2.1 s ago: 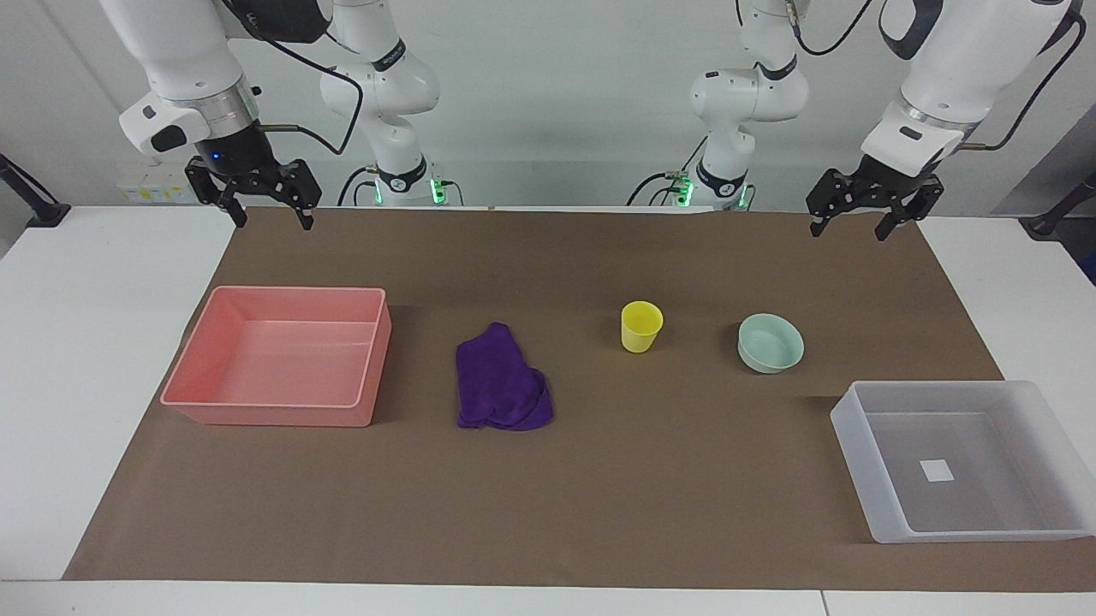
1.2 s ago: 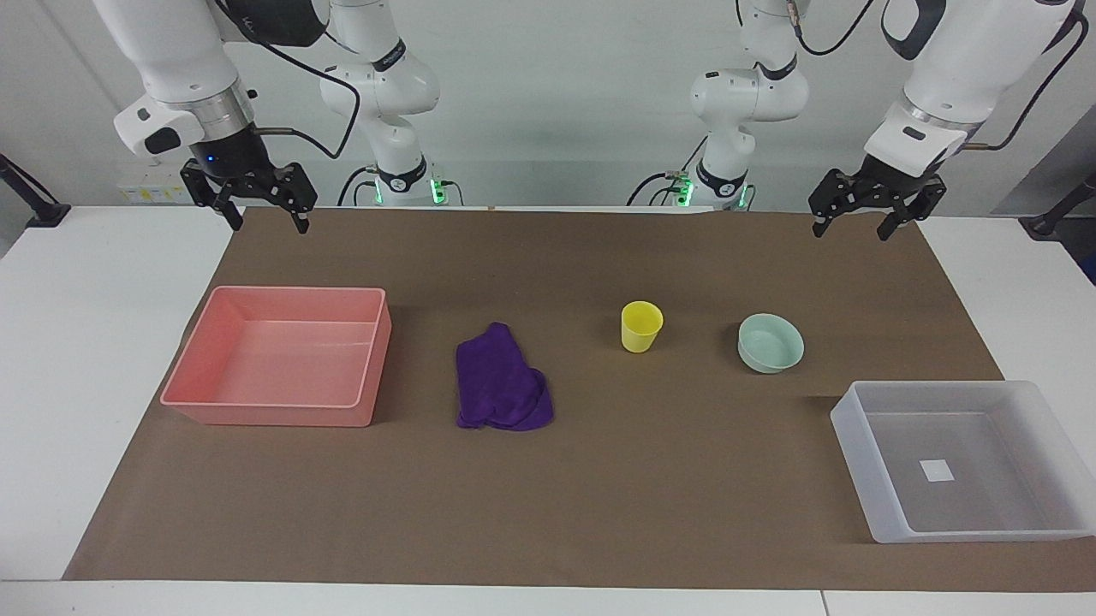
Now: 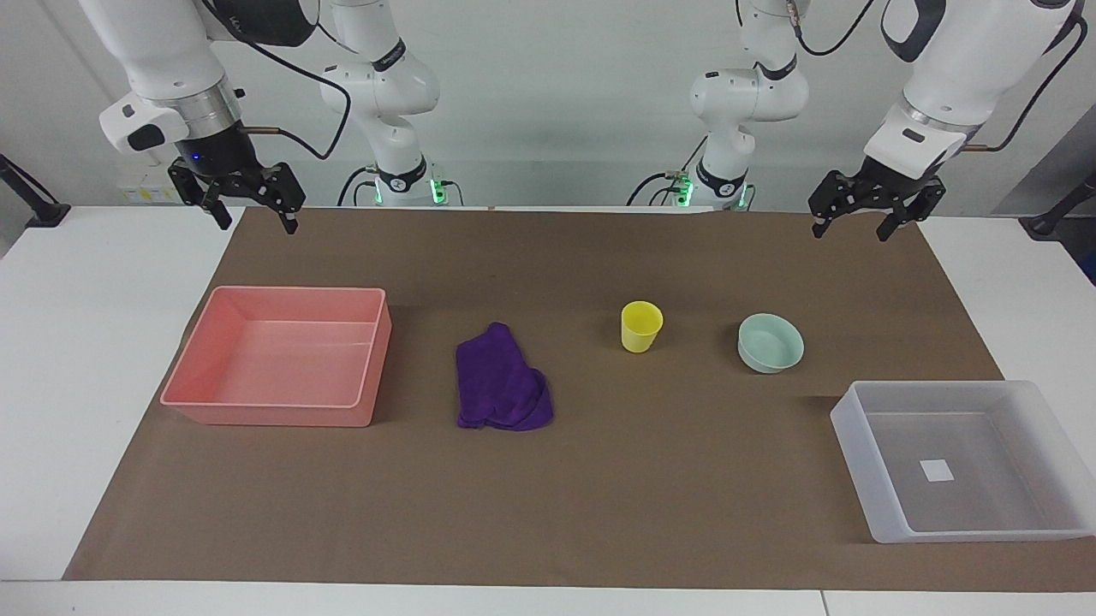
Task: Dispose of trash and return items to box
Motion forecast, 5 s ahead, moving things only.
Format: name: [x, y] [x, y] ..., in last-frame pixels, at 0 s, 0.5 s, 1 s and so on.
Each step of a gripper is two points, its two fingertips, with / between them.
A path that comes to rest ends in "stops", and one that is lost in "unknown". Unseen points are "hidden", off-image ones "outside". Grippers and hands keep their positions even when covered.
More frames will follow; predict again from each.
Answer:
purple cloth: [502, 382] [502, 382] [502, 382] [502, 382] [502, 382] [502, 382] [502, 382] [500, 383] [495, 383] [461, 375] [416, 330]
pale green bowl: [771, 342] [771, 342] [771, 342] [771, 342] [771, 342] [771, 342] [794, 348] [856, 380] [945, 444] [961, 465] [951, 465]
robot's left gripper: [820, 232]/[880, 235] [819, 249]/[878, 251] [825, 294]/[880, 296] [788, 342]/[838, 344] [772, 352]/[810, 354] [787, 355]/[791, 355] [828, 350]/[830, 350] [914, 383]/[916, 383] [997, 449]/[999, 449] [995, 466]/[997, 466] [978, 463]/[986, 462]
robot's right gripper: [229, 224]/[290, 229] [230, 224]/[290, 230] [228, 224]/[288, 230] [282, 257]/[343, 259] [383, 323]/[441, 319] [458, 369]/[510, 365] [478, 395]/[526, 390] [483, 393]/[521, 389] [493, 386]/[498, 386] [454, 365]/[459, 365] [414, 311]/[420, 311]

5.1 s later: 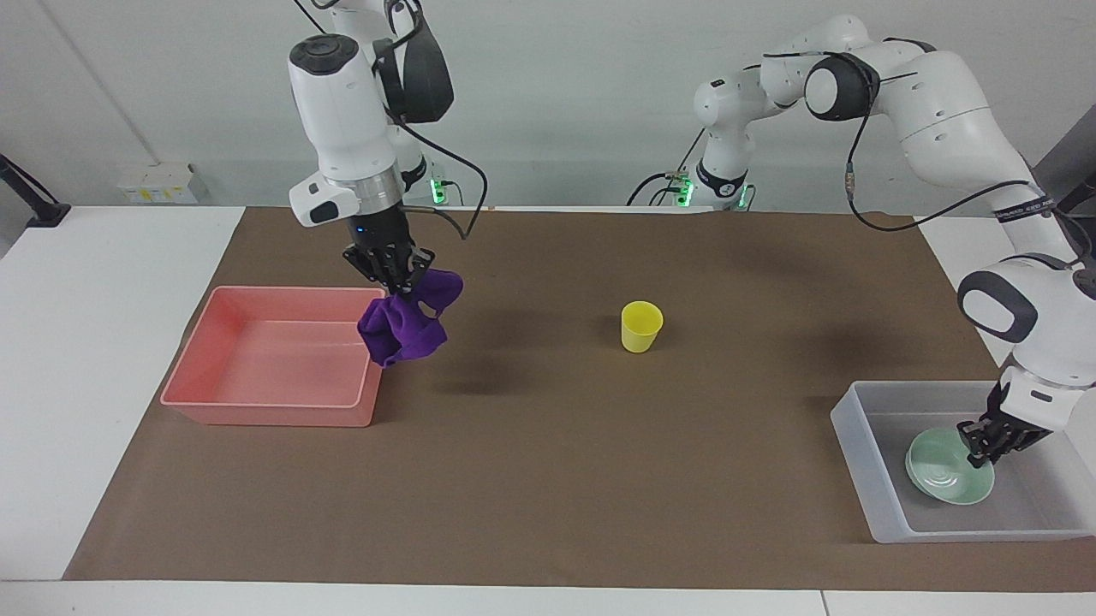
purple cloth: [408, 320] [333, 320] [303, 329] [282, 346] [299, 362] [310, 364] stops
yellow cup: [641, 327] [641, 327] [641, 327] [641, 327] [641, 327] [640, 327] [640, 327] [658, 335] [809, 356] [893, 383] [1001, 431]
robot's left gripper: [978, 463]/[987, 462] [975, 444]/[1008, 444] [876, 390]/[927, 398] [706, 371]/[748, 377] [657, 341]/[698, 346] [639, 324]/[677, 328] [650, 334]/[652, 334] [697, 342]/[698, 342] [844, 357]/[845, 357] [980, 393]/[981, 392] [1024, 424]/[1026, 424]
robot's right gripper: [402, 302]/[407, 303] [310, 301]/[315, 302] [253, 308]/[259, 308] [282, 344]/[287, 344] [287, 349]/[307, 351] [271, 341]/[321, 346] [260, 301]/[315, 311] [238, 238]/[296, 250] [219, 210]/[279, 219] stops

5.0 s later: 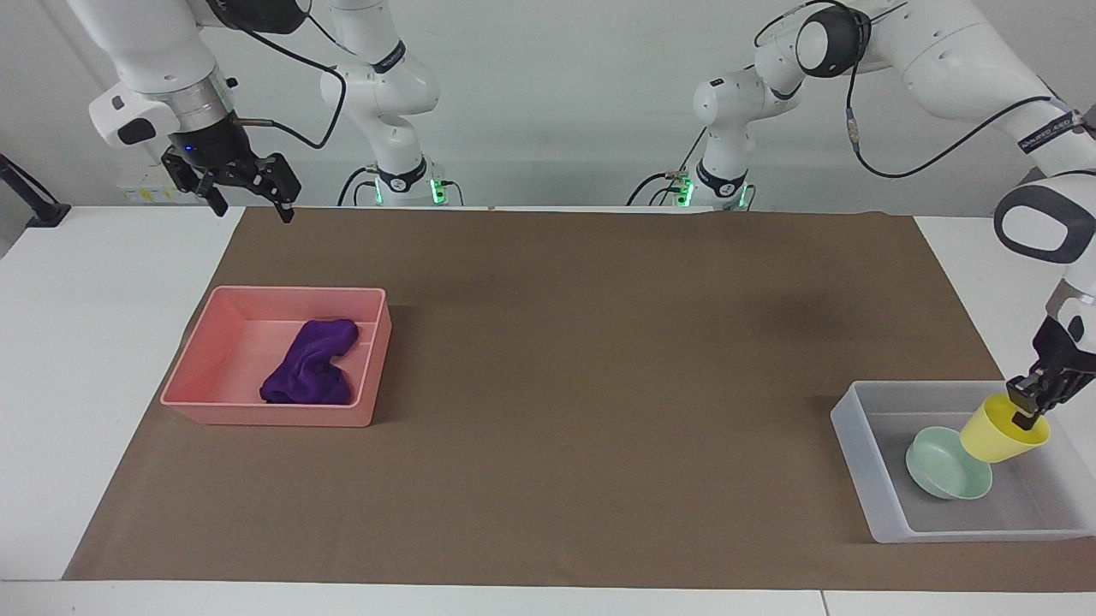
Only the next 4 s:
yellow cup: [1002, 429] [989, 442] [979, 450] [957, 452] stops
robot's left gripper: [1024, 421]/[1026, 420] [1005, 442]/[1007, 442] [981, 447]/[985, 446] [971, 445]/[1011, 436] [882, 396]/[943, 401] [819, 305]/[882, 318] [840, 247]/[907, 259] [823, 235]/[886, 247] [820, 240]/[883, 249]

